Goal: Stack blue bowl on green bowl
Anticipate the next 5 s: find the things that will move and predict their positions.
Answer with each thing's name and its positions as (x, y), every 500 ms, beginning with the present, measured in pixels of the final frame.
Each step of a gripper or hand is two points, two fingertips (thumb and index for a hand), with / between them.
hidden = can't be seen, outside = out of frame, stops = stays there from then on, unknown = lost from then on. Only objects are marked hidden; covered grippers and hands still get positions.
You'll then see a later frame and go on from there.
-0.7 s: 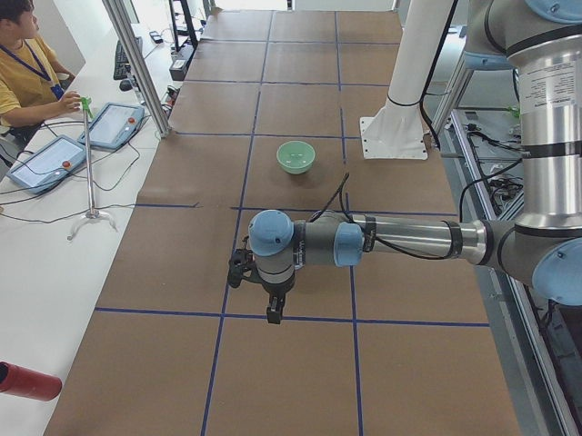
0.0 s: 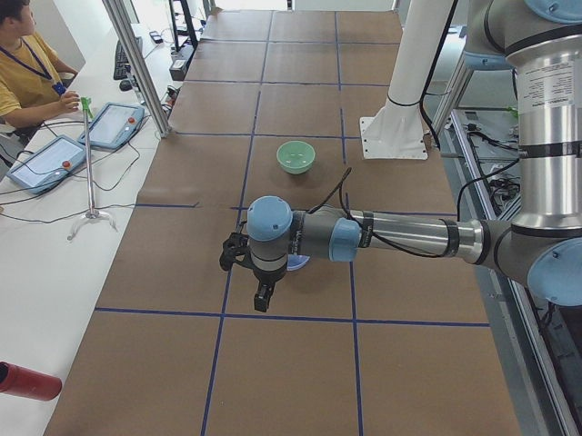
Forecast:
blue bowl: (288, 254) (288, 254) (288, 254) (288, 253) (285, 240) (282, 227) (281, 188) (280, 149) (286, 151) (293, 153) (296, 154)
robot gripper: (260, 312)/(263, 307) (266, 299)/(268, 294) (272, 286)/(274, 282) (278, 273)/(279, 269) (279, 260)/(280, 256) (280, 247)/(281, 243) (285, 204)/(284, 200) (290, 162)/(288, 158) (296, 162)/(294, 159) (302, 163)/(300, 160) (303, 166)/(299, 161)
hand on the left: outside outside outside outside outside outside outside outside outside (75, 65)/(77, 72) (55, 52)/(61, 60)

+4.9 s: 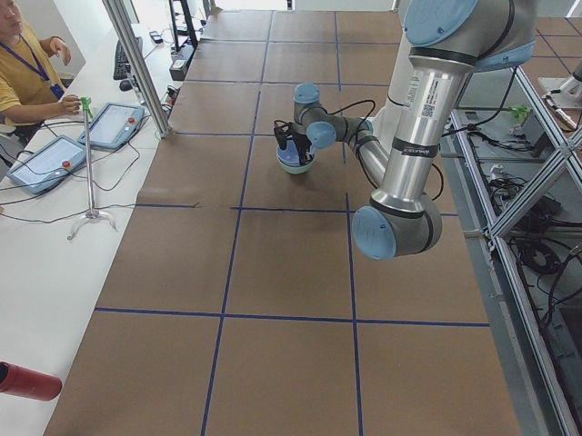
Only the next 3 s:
robot gripper: (305, 164)/(301, 159) (291, 176)/(289, 171) (276, 213)/(276, 208) (261, 283)/(264, 278) (267, 297)/(270, 293) (273, 312)/(276, 308) (278, 325)/(281, 321)
hand on the left: (58, 54)/(65, 64) (33, 41)/(33, 39) (18, 34)/(14, 25) (18, 36)/(14, 26) (19, 37)/(14, 28) stops

